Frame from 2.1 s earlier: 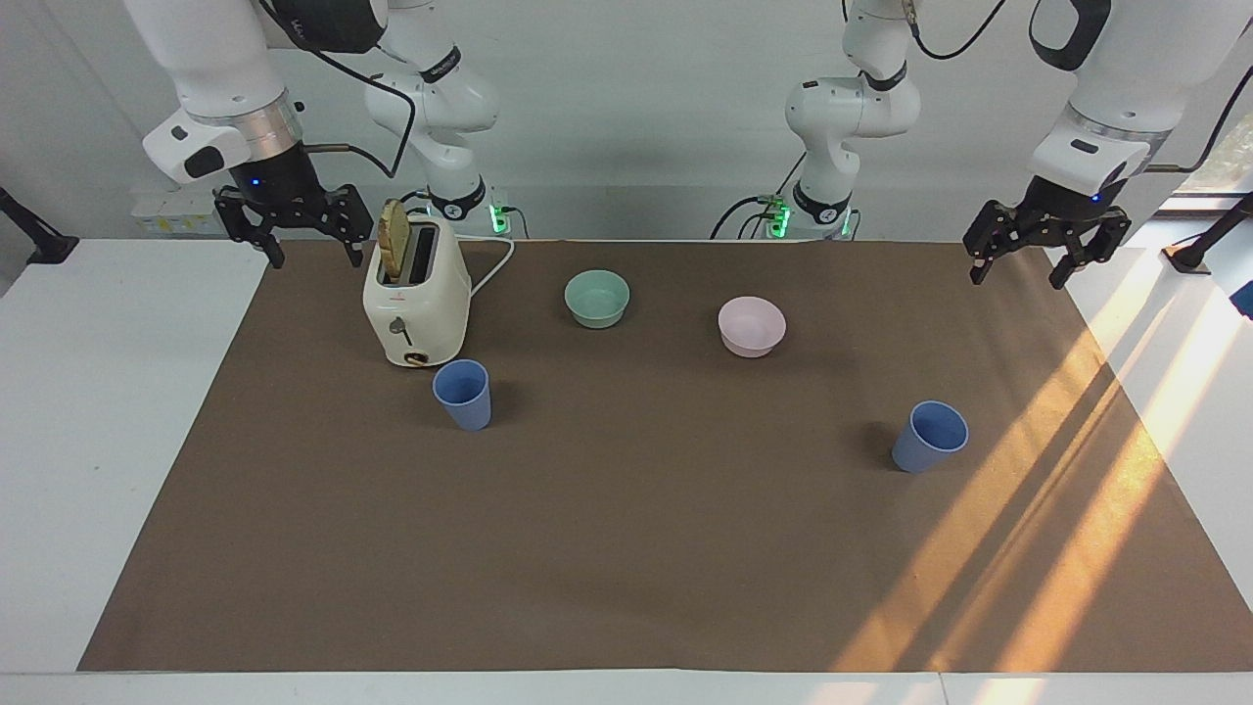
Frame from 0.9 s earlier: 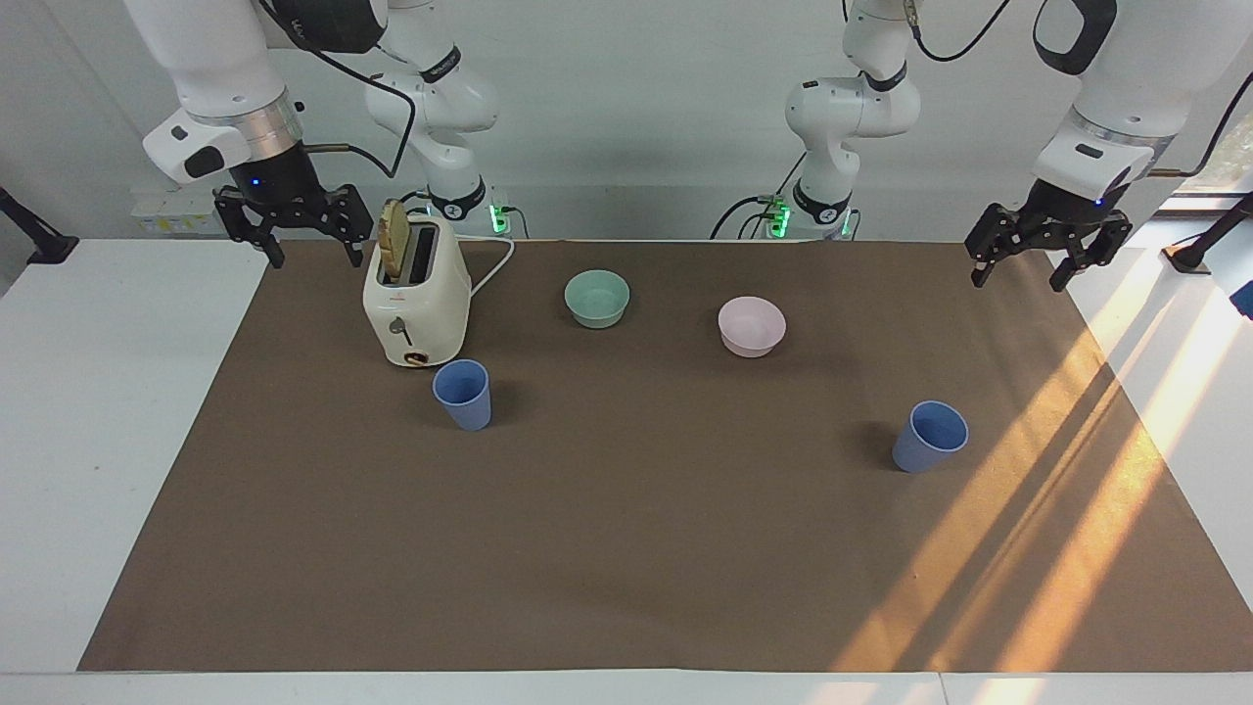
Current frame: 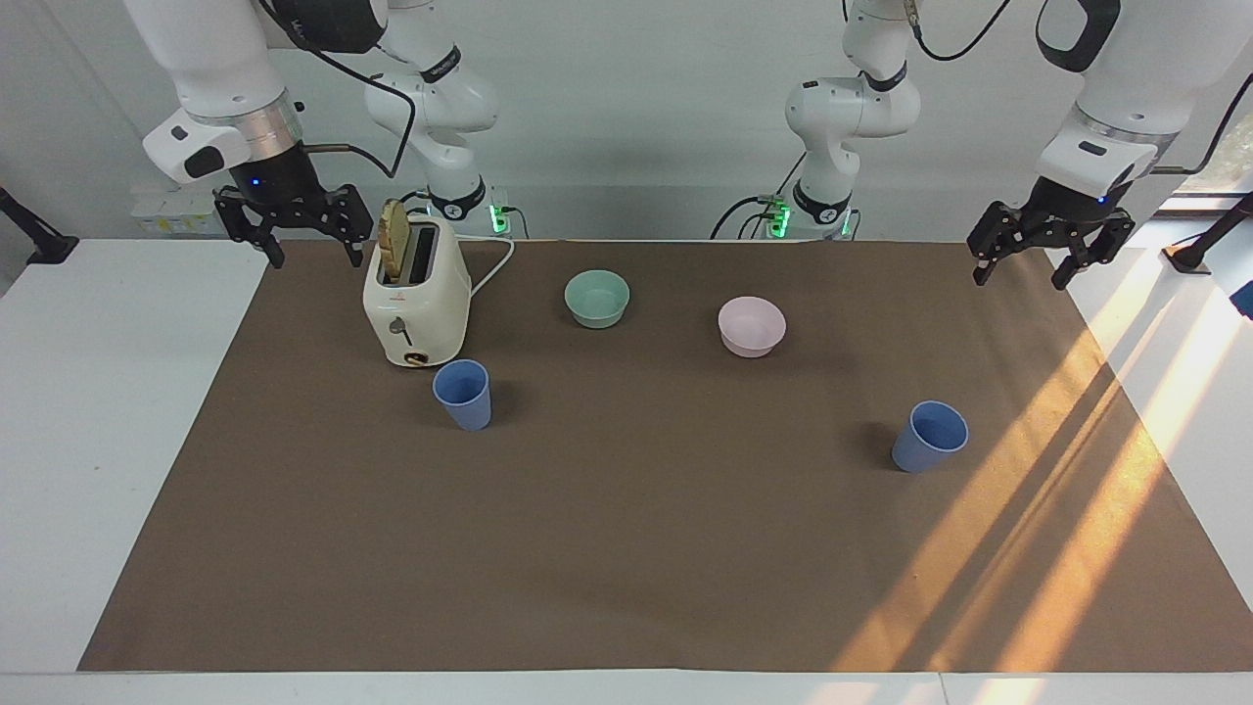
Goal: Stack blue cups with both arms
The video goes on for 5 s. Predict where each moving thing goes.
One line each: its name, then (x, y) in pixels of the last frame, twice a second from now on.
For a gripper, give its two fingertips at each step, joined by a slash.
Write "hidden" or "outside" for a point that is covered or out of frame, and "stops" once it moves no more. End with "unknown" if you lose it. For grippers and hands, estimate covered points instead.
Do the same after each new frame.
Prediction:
blue cup: (930, 435) (930, 435) (930, 435) (930, 435) (930, 435) (930, 435) (930, 435) (926, 433) (892, 421) (826, 402) (716, 384)
robot's left gripper: (985, 280)/(1058, 282) (982, 278)/(1055, 281) (983, 280)/(1057, 283) (987, 307)/(1060, 311) (983, 352)/(1052, 357) (958, 415)/(1019, 419) (943, 437)/(983, 440) (951, 439)/(953, 439) (928, 420)/(931, 421) (776, 397)/(779, 397) (680, 377)/(683, 378)

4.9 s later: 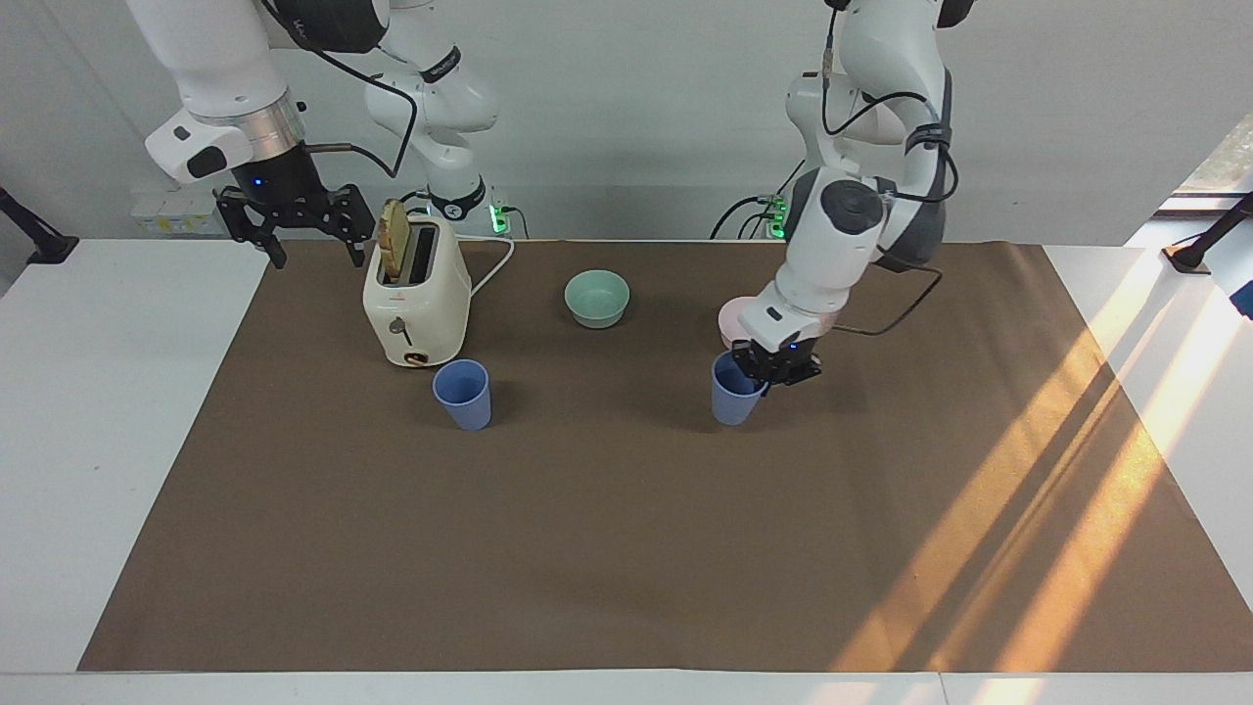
blue cup: (738, 388) (660, 374) stops
blue cup: (464, 394) (464, 394) (464, 394) (464, 394) (464, 394) (464, 394) (466, 394) (474, 384) (510, 358) (602, 334) (648, 332)
robot's left gripper: (692, 380)/(694, 380) (670, 377)/(685, 379) (661, 368)/(715, 377) (806, 345)/(866, 352) (955, 296)/(1024, 303) (979, 284)/(1048, 288) (976, 282)/(1044, 286) stops
robot's right gripper: (278, 262)/(350, 262) (281, 262)/(353, 261) (298, 276)/(369, 274) (371, 369)/(432, 363) (400, 392)/(458, 384) (412, 394)/(458, 388) (441, 394)/(444, 393) (446, 389)/(448, 389) (472, 348)/(475, 348) (583, 322)/(585, 322) (626, 325)/(628, 325)

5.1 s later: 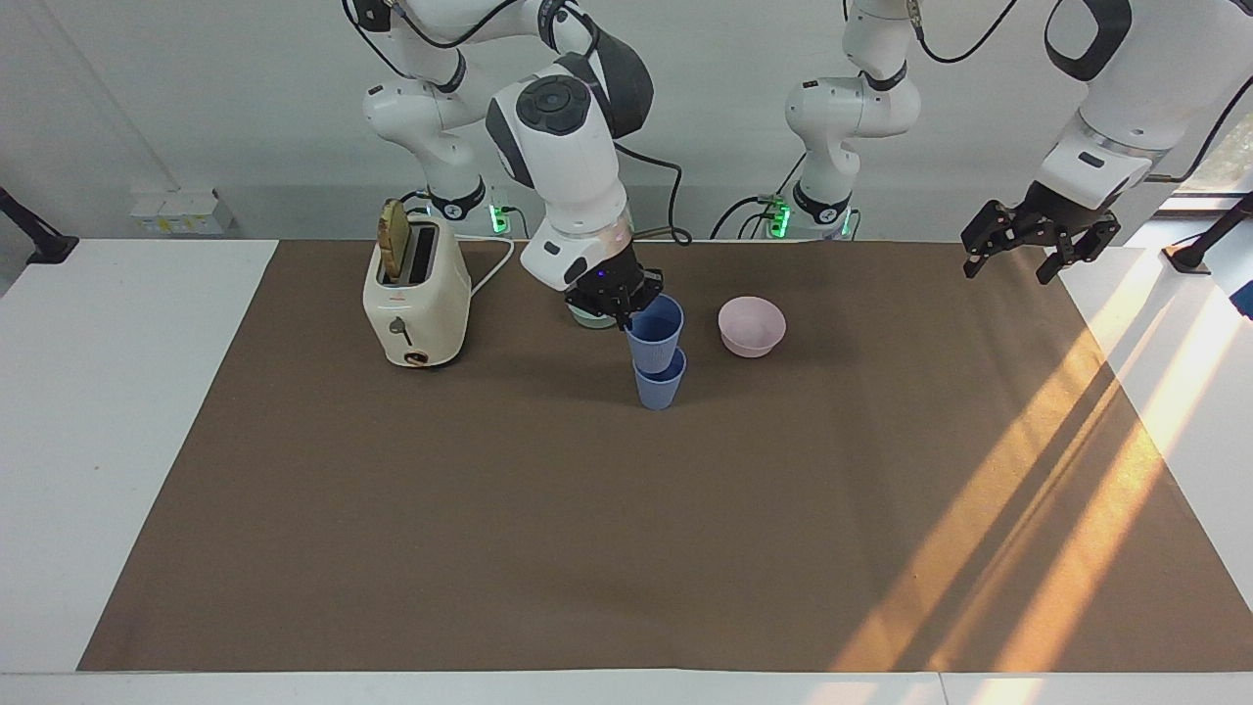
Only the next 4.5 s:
blue cup: (654, 333) (666, 331) (660, 335) (660, 350) (660, 363) stops
robot's right gripper: (624, 326)/(627, 326) (638, 323)/(641, 323) (632, 328)/(634, 328) (628, 329)/(639, 328) (608, 329)/(653, 326) (504, 314)/(566, 312) (325, 256)/(396, 248) (277, 203)/(350, 200) (295, 227)/(365, 225) (298, 228)/(368, 226)

